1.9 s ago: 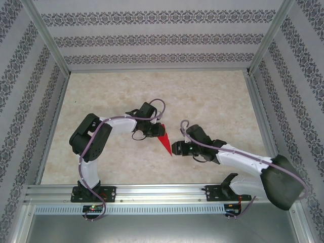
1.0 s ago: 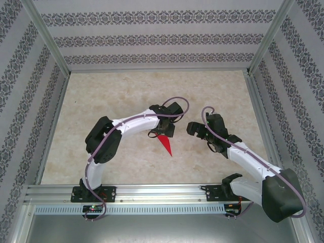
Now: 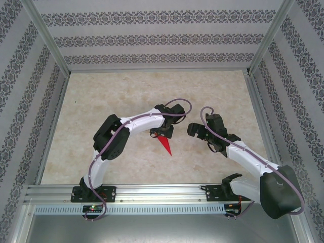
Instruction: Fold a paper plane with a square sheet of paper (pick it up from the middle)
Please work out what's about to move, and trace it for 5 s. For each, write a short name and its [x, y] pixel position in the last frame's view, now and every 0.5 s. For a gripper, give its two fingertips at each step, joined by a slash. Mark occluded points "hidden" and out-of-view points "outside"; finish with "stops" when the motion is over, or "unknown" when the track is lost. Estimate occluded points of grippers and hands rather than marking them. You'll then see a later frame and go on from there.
red paper plane: [162, 137] [161, 137] [161, 137] [161, 136] [168, 125] [165, 133] [162, 135] stops
robot's left gripper: [155, 132]/[165, 135] [154, 132]/[162, 134] [152, 134]/[158, 135] [156, 134]/[156, 134] [162, 122]/[162, 122] [159, 131]/[159, 131] [157, 134]/[157, 134] stops
robot's right gripper: [190, 128]/[206, 132] [190, 130]/[206, 134] [190, 131]/[205, 135] [189, 132]/[205, 136] [185, 125]/[199, 130] [179, 131]/[186, 134] [163, 134]/[167, 135] [163, 137]/[167, 138] [161, 136]/[165, 137] [158, 139]/[165, 140] [157, 140]/[165, 142]

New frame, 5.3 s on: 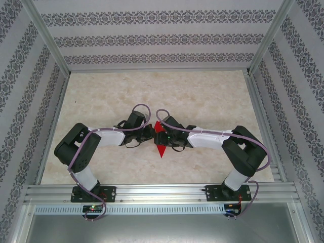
red paper plane: [161, 137] [161, 138] [162, 138] [163, 138] [164, 138] [165, 137] [168, 138] [171, 139] [171, 137] [172, 130] [169, 118]
robot's left gripper: [155, 135]/[156, 135] [157, 134]/[157, 134] [157, 134]/[157, 134] [157, 134]/[157, 134] [157, 134]/[157, 134] [149, 133]/[155, 129] [138, 135]/[150, 130] [133, 136]/[148, 130] [133, 136]/[148, 130] [131, 135]/[146, 130] [130, 135]/[145, 130]
robot's right gripper: [156, 141]/[165, 142] [156, 144]/[164, 144] [155, 143]/[164, 144] [160, 144]/[163, 144] [161, 144]/[164, 144] [165, 143]/[167, 143] [173, 141]/[175, 141] [172, 142]/[175, 142] [172, 143]/[175, 143] [171, 132]/[172, 132] [170, 121]/[171, 121]

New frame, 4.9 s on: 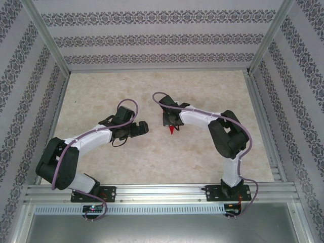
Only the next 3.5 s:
robot's left gripper: [130, 135]/[145, 129] [130, 135]/[145, 130] [129, 135]/[145, 130] [121, 118]/[138, 113] [87, 113]/[106, 107] [85, 118]/[103, 115] [96, 114]/[114, 114] [98, 112]/[115, 113]
robot's right gripper: [170, 122]/[171, 122] [169, 122]/[170, 122] [167, 122]/[169, 122] [165, 102]/[178, 103] [220, 103]/[239, 109] [223, 111]/[241, 116] [216, 107]/[233, 109] [217, 106]/[234, 108]

